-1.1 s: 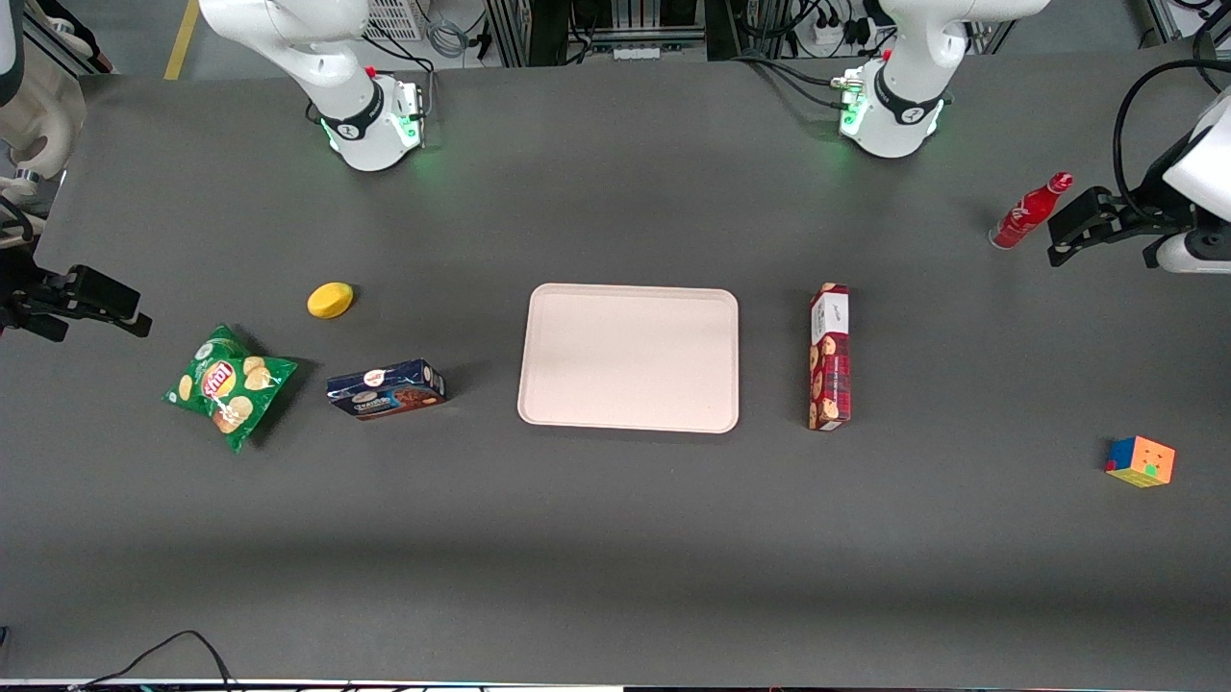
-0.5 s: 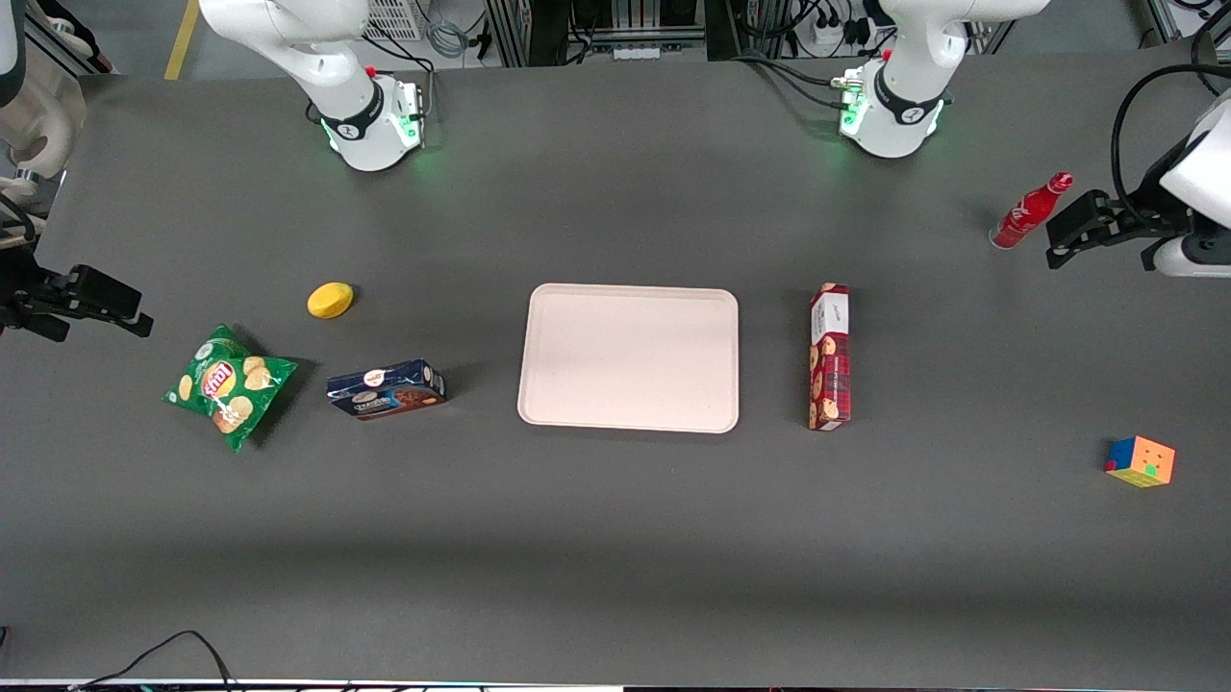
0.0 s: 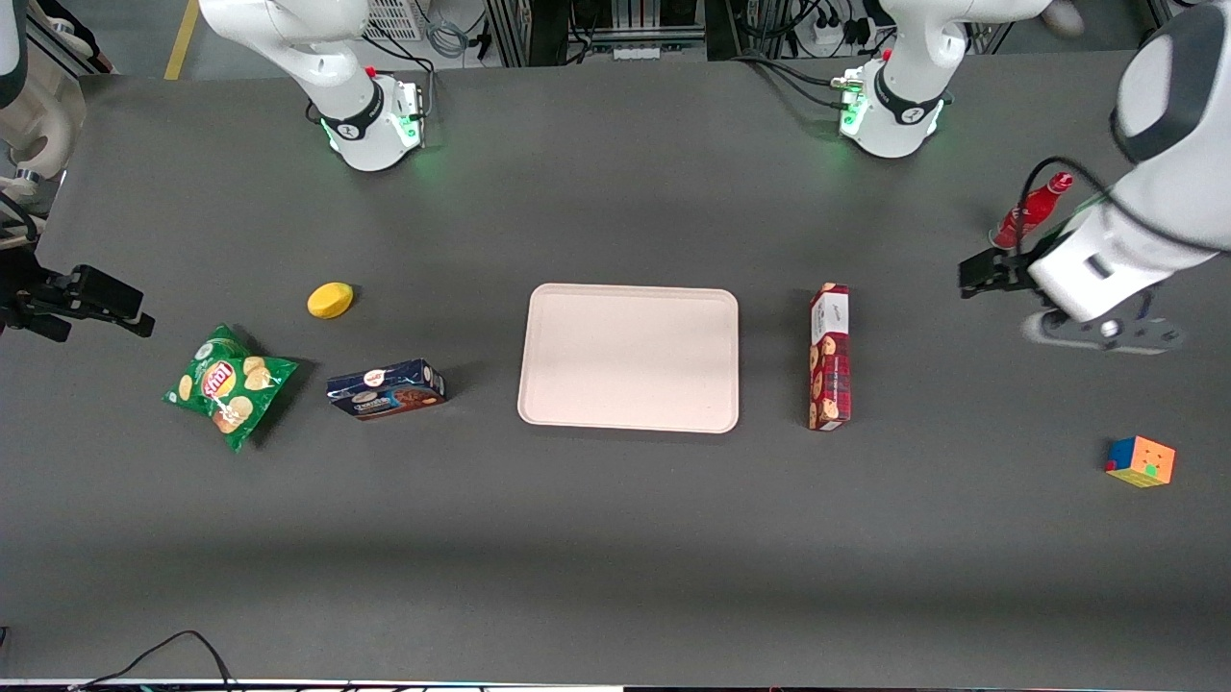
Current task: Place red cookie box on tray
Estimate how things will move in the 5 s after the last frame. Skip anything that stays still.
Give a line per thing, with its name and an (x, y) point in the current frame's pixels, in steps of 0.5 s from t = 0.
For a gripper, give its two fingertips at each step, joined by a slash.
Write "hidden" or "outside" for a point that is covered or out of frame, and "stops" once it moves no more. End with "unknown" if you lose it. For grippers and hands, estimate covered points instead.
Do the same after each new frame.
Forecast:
red cookie box: (829, 358) (829, 358) (829, 358) (829, 358) (828, 358) (828, 358) (831, 356) (841, 353) (828, 348) (786, 347) (736, 349)
gripper: (966, 291)/(1040, 297) (892, 307)/(954, 317) (858, 340)/(914, 348) (820, 345)/(872, 351) (805, 349)/(855, 354) (813, 352)/(841, 354) (823, 357)/(833, 358) (835, 351)/(847, 352) (835, 350)/(848, 352) (748, 336)/(760, 336) (721, 345)/(732, 346)

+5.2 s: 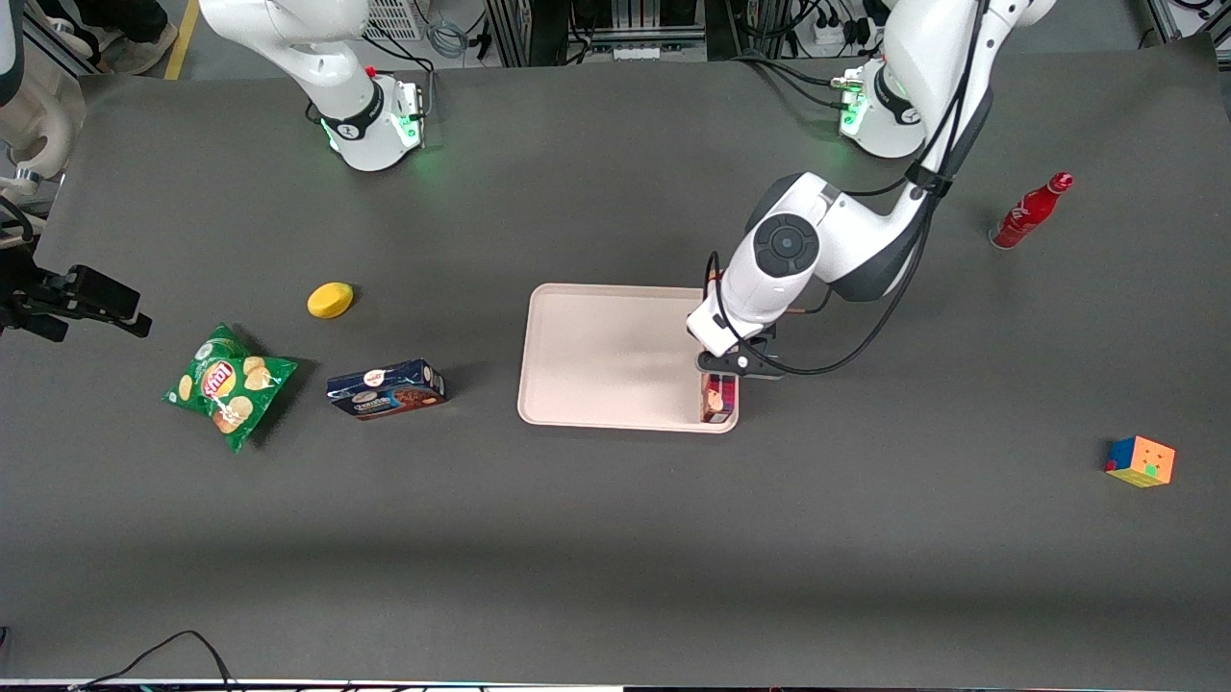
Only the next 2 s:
gripper: (714, 344)/(725, 344) (704, 342)/(714, 343) (692, 344)/(721, 347) (694, 350)/(747, 352) (787, 352)/(853, 353)

